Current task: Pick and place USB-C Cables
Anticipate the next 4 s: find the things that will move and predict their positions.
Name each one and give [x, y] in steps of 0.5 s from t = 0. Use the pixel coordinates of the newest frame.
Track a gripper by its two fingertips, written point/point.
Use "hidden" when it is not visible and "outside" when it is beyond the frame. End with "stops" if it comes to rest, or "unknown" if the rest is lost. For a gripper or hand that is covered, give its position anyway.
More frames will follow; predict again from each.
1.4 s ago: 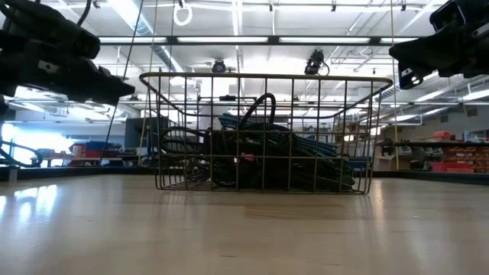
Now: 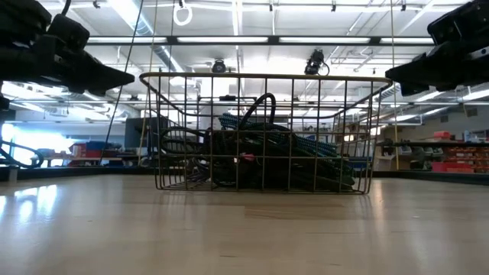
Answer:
robot's left gripper: [135, 82]/[134, 82] [136, 70]/[135, 69] stops

